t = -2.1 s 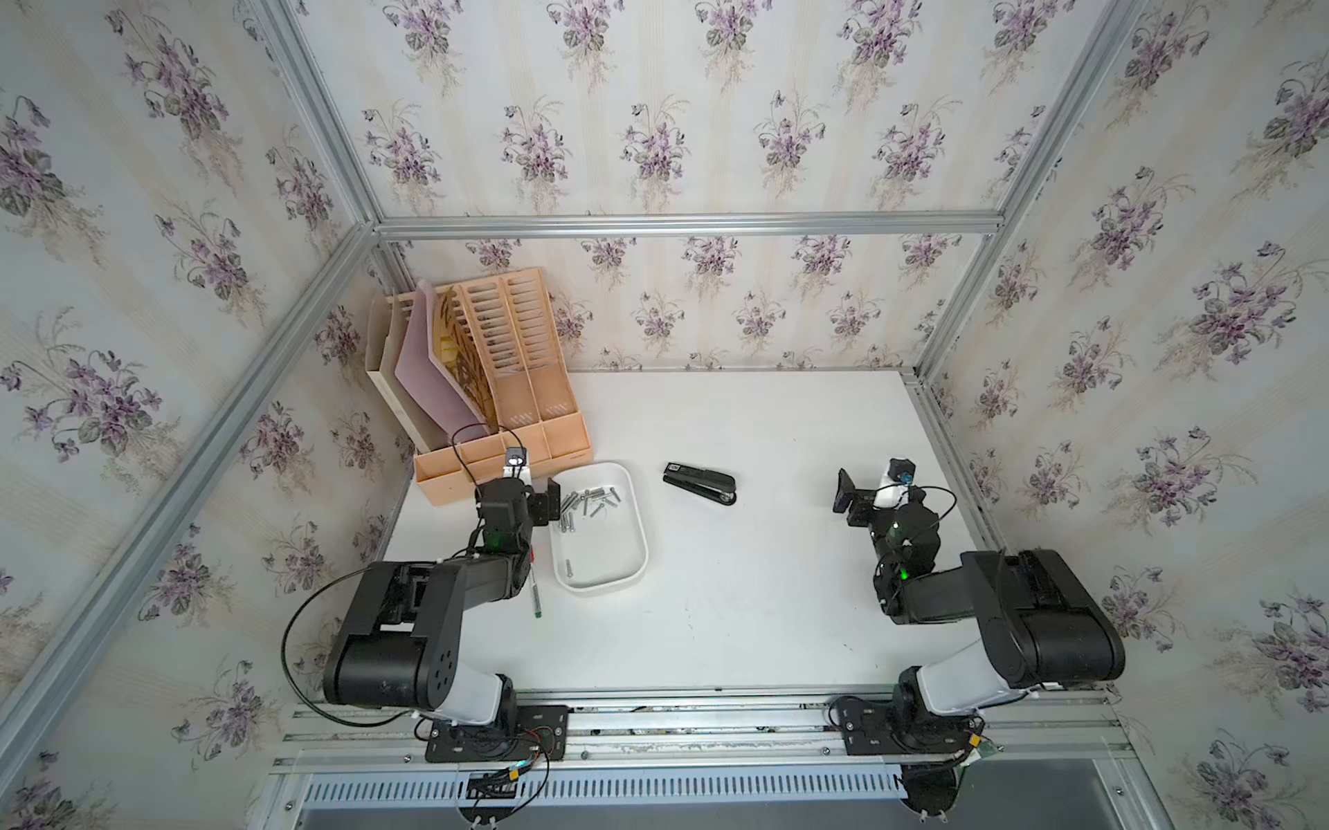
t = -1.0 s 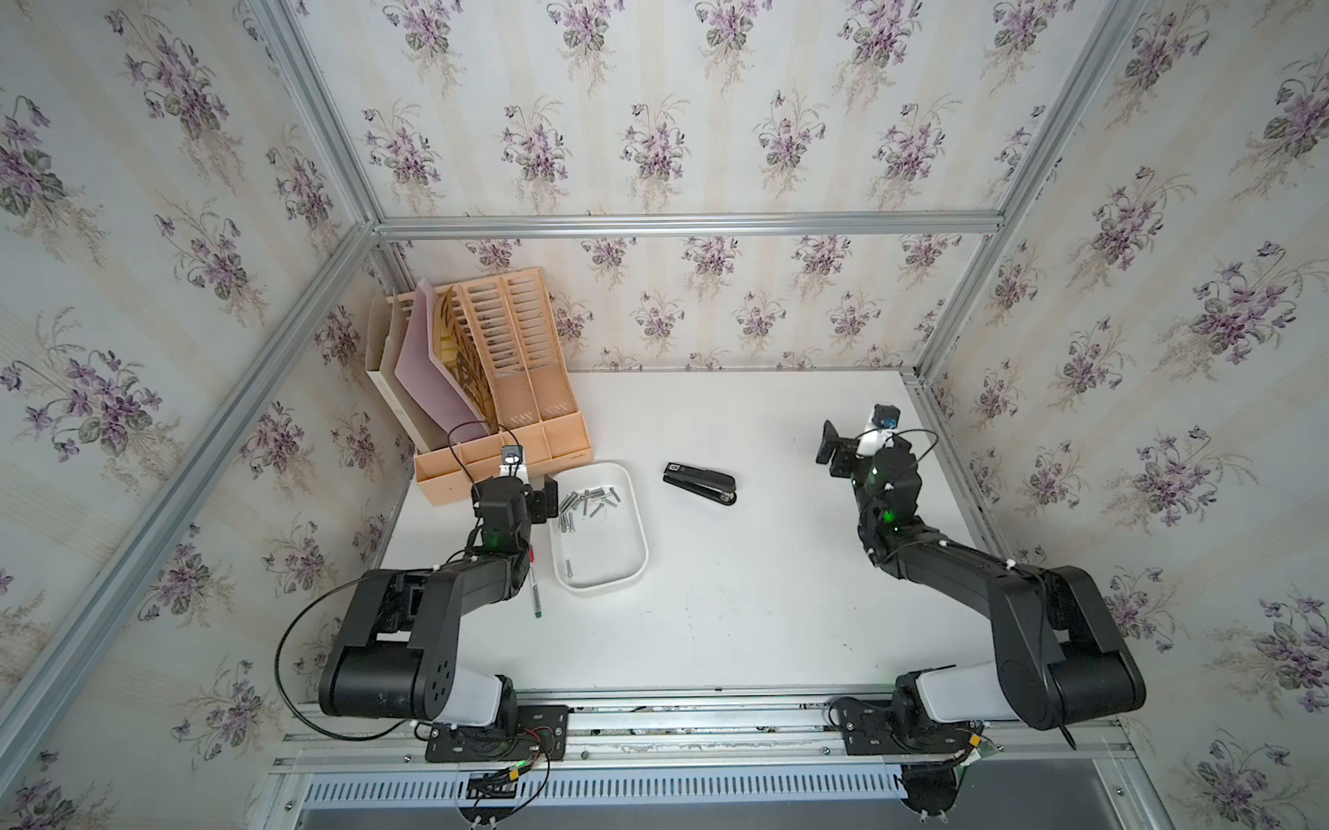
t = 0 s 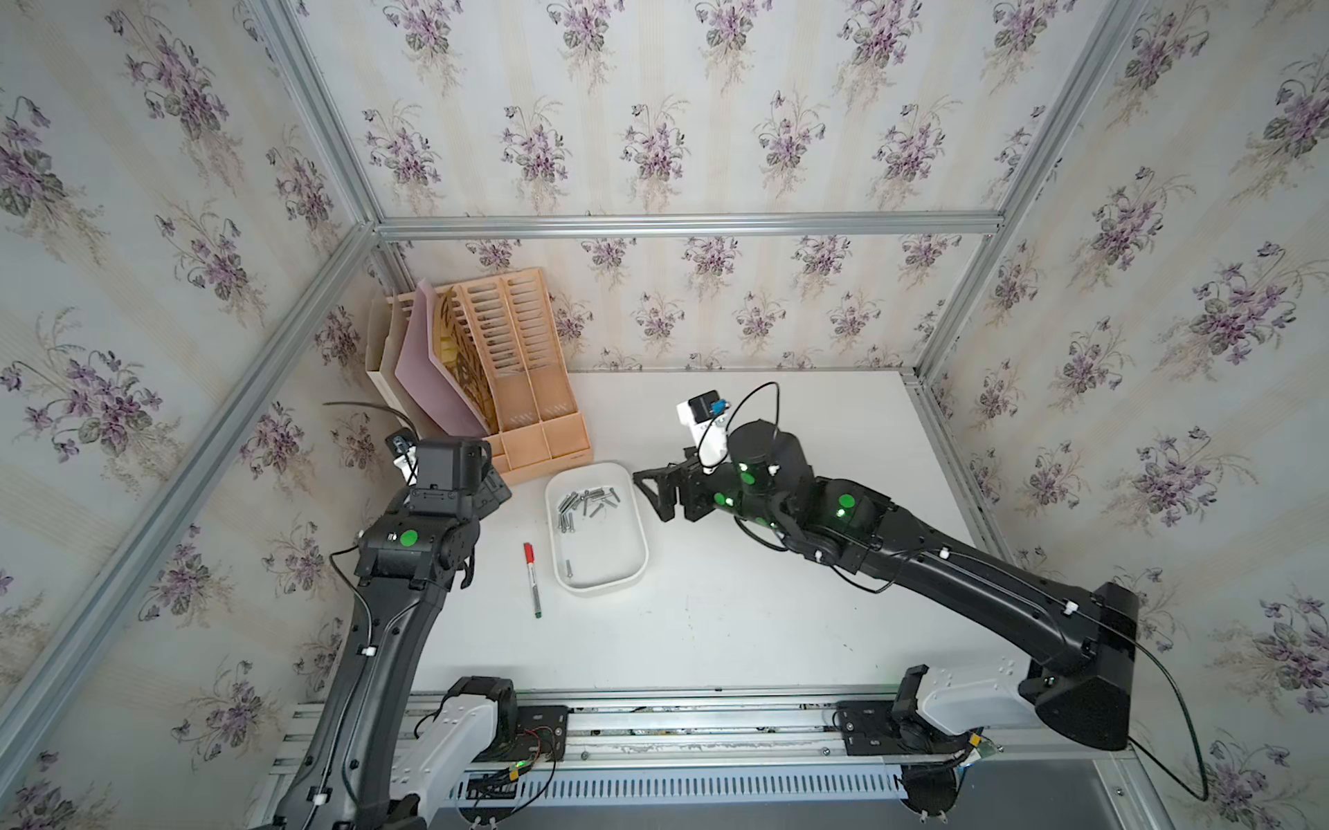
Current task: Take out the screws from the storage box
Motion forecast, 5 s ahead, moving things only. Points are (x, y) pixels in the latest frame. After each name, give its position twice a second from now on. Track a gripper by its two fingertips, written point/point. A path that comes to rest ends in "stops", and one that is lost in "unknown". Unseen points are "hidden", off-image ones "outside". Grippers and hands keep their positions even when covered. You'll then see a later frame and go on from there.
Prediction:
white plastic storage box: (596, 527) (596, 527) (596, 527) (596, 528) (595, 535) (613, 527) (663, 561) (705, 571) (736, 565) (739, 570) (741, 575)
small metal screw: (596, 508) (596, 508) (596, 508) (595, 509) (588, 514) (600, 508) (640, 539) hidden hidden hidden (735, 560)
small metal screw: (606, 498) (606, 498) (606, 498) (605, 498) (594, 502) (598, 500) (638, 531) hidden hidden hidden (729, 550)
robot's left gripper: (418, 515)/(478, 477) (428, 535)/(488, 501) (449, 528)/(508, 498) stops
robot's right gripper: (638, 474)/(685, 452) (627, 492)/(674, 465) (617, 523)/(642, 513) (625, 544)/(659, 532) (638, 546)/(640, 545) (653, 537)/(657, 536) (708, 575)/(711, 575) (753, 584)/(757, 583) (785, 587)/(789, 587) (784, 602)/(788, 602) (768, 595)/(804, 597)

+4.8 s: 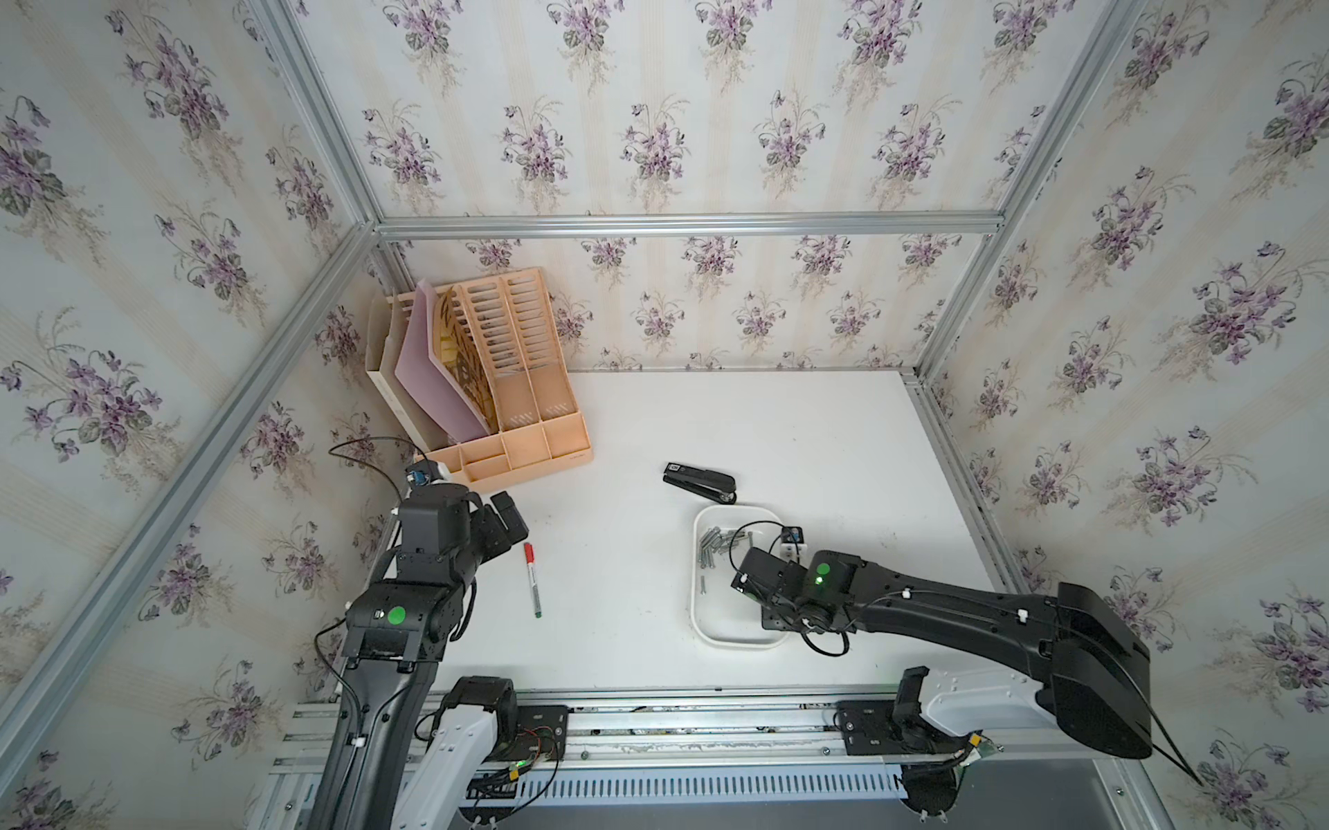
robot's left gripper: (450, 531)/(510, 502) (478, 525)/(534, 501) (544, 529)/(591, 514) (542, 545)/(591, 533) (537, 543)/(586, 530) (537, 544)/(586, 531) (535, 544)/(585, 531) (540, 545)/(589, 532) (567, 557)/(610, 548) (577, 526)/(617, 520) (596, 575)/(635, 570)
robot's right gripper: (774, 607)/(799, 608) (754, 538)/(810, 541) (711, 490)/(745, 486) (733, 528)/(753, 527) (729, 549)/(744, 549) (736, 559)/(756, 559) (741, 560)/(743, 560) (734, 536)/(736, 536) (843, 520)/(844, 521) (849, 536)/(851, 537) (828, 536)/(830, 537)

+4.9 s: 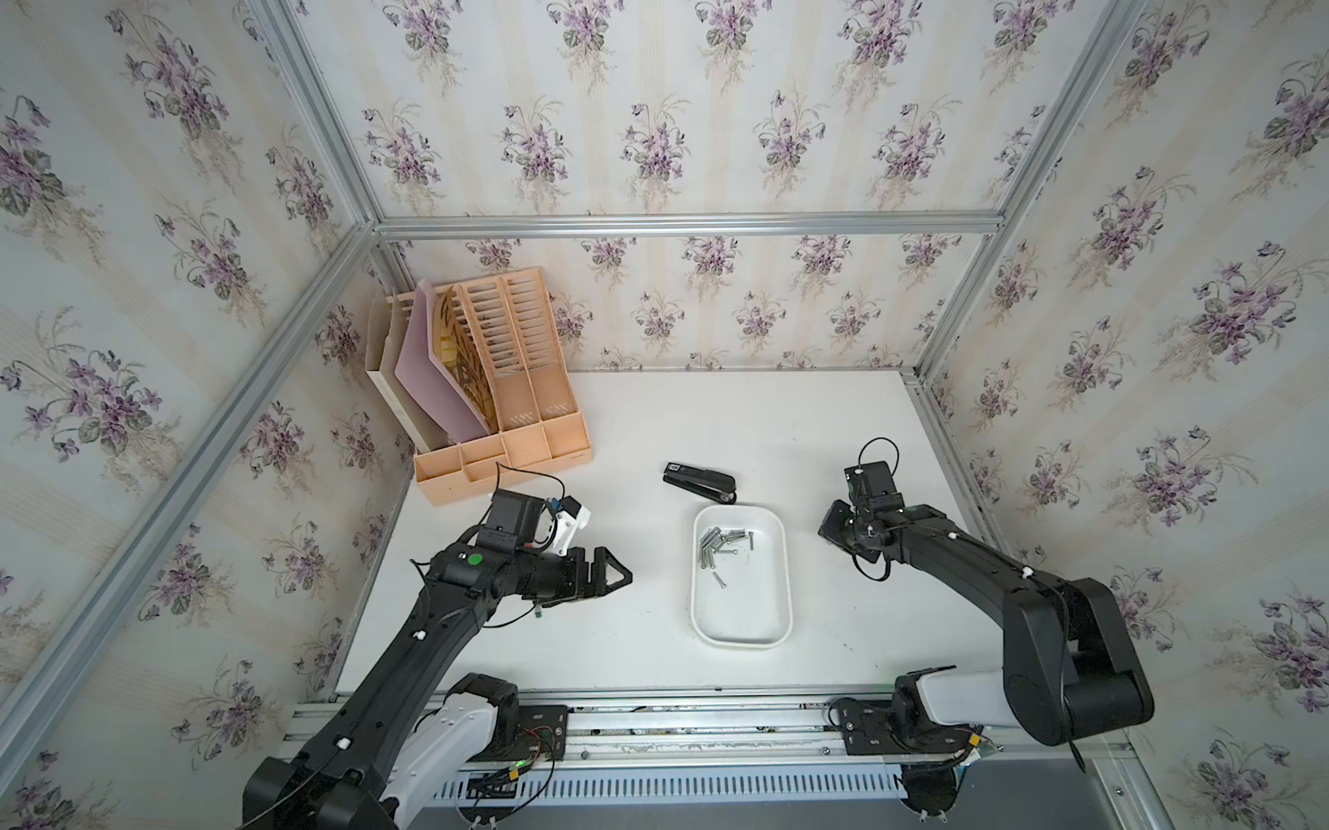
robot's left gripper: (590, 586)/(630, 577) (596, 574)/(636, 577) (591, 551)/(632, 561) (603, 535)/(651, 553) (582, 542)/(632, 565) (578, 538)/(629, 561) stops
robot's right gripper: (831, 533)/(832, 533) (835, 529)/(842, 533) (822, 504)/(838, 512) (741, 519)/(759, 521) (725, 537)/(740, 539) (733, 535)/(745, 537) (743, 536)/(753, 537) (745, 535)/(747, 535) (752, 526)/(754, 526) (749, 537)/(761, 537) (745, 536)/(746, 536)

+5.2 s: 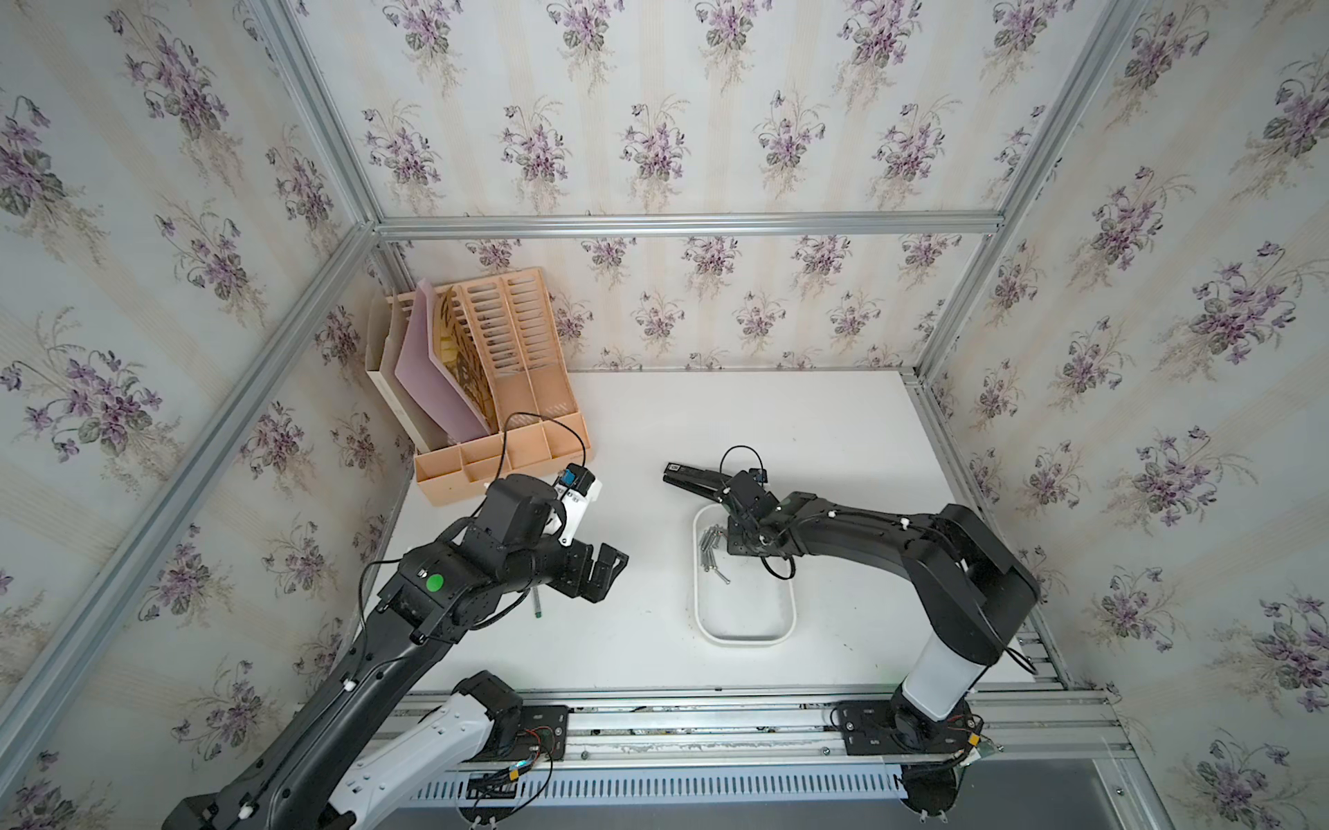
robot's right gripper: (746, 539)/(747, 539) (792, 517)/(793, 517) (815, 533)/(816, 534) (830, 533)/(831, 533) (797, 498)/(821, 505) (744, 526)/(764, 526) (730, 539)/(747, 539) (727, 542)/(737, 541) (722, 541)/(723, 541) (727, 533)/(728, 533) (799, 506)/(800, 506)

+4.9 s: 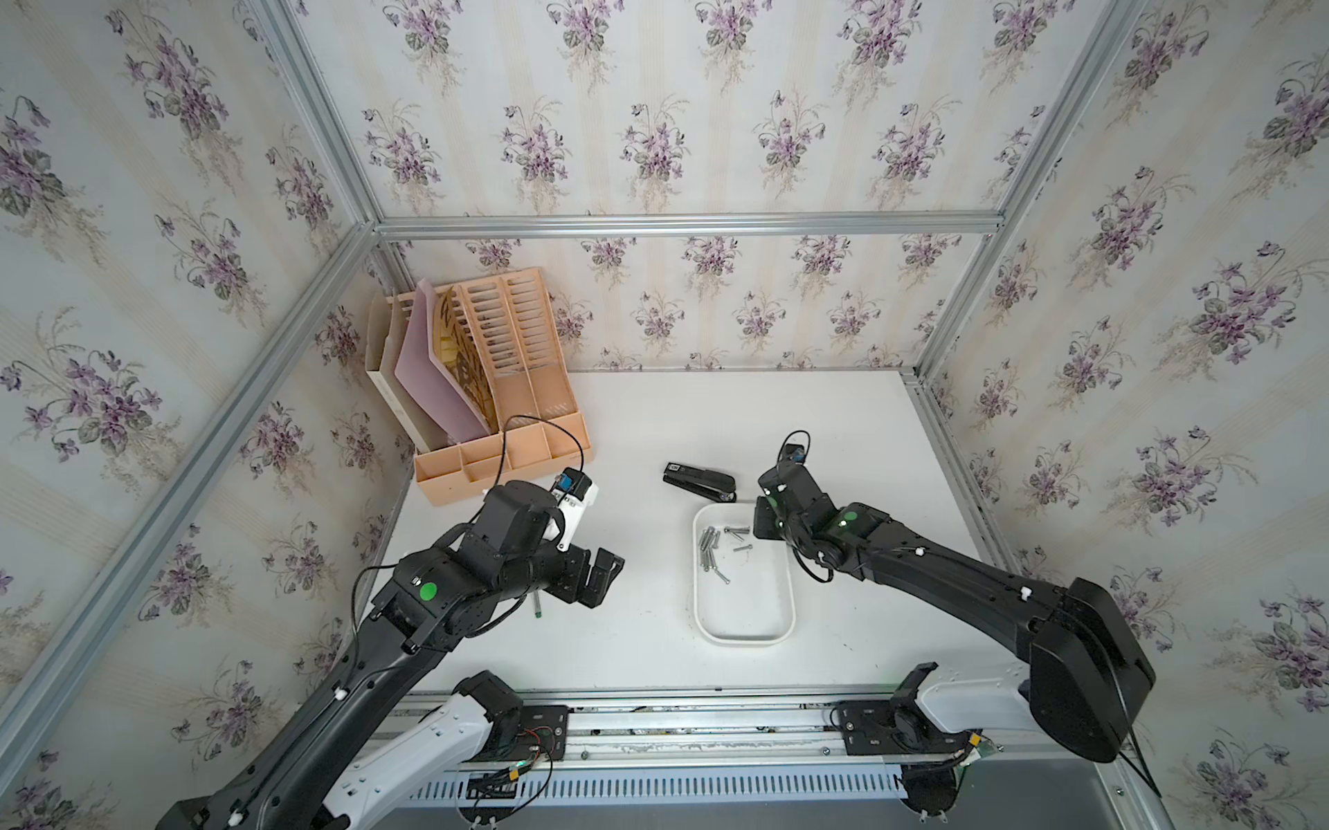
robot's left gripper: (568, 539)/(622, 564) (575, 545)/(626, 571) (583, 549)/(633, 576) stops
robot's right gripper: (767, 508)/(769, 508) (822, 525)/(823, 525) (815, 537)/(817, 538) (792, 511)/(804, 515) (745, 525)/(755, 526) (735, 547)/(749, 548) (732, 547)/(746, 547) (736, 542)/(757, 544) (746, 541)/(748, 541) (748, 527)/(749, 527) (830, 512)/(831, 513)

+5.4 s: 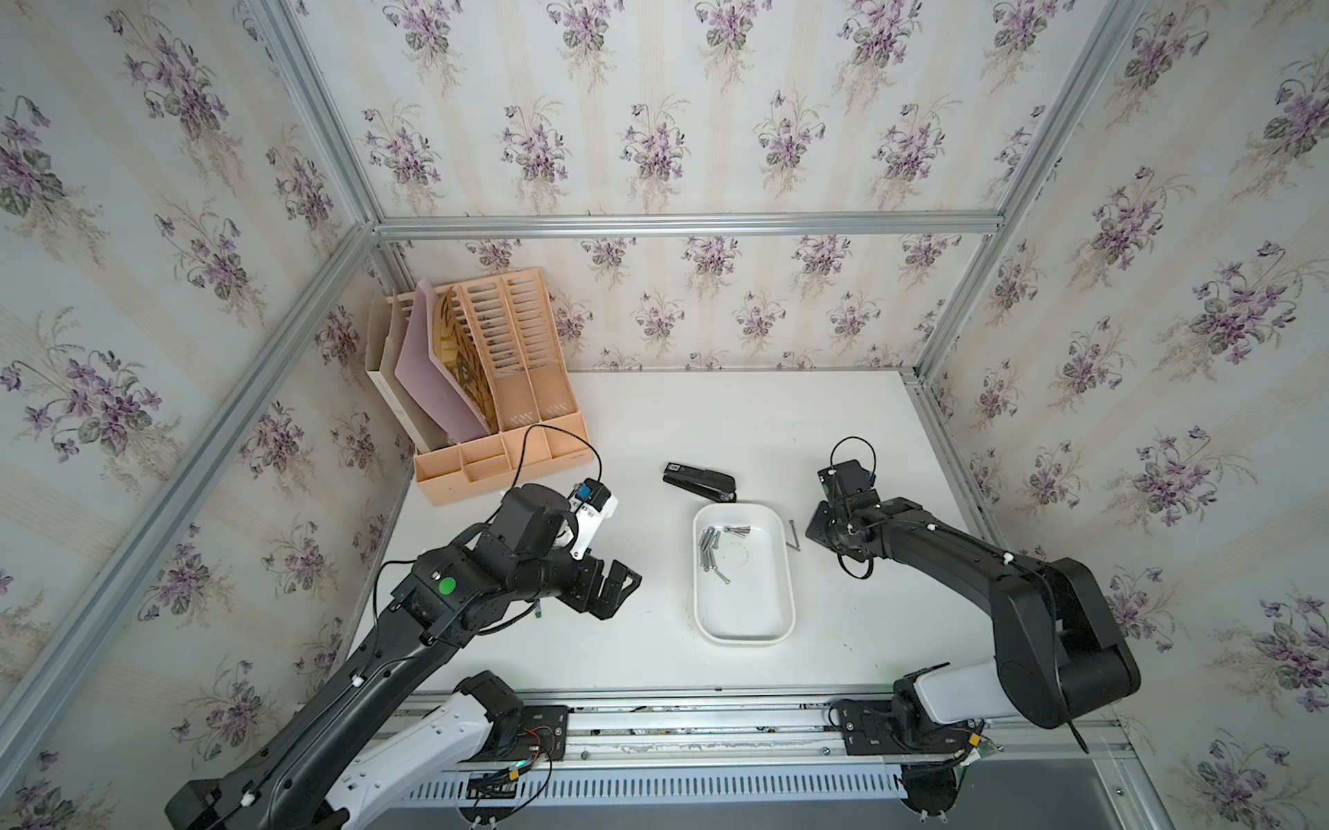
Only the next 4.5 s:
robot's right gripper: (826, 534)/(827, 534) (808, 537)/(817, 541) (795, 512)/(810, 518) (747, 519)/(760, 520) (715, 531)/(727, 531) (711, 539)/(722, 539) (715, 538)/(717, 538) (723, 535)/(724, 535) (754, 507)/(755, 507) (817, 512)/(819, 513)

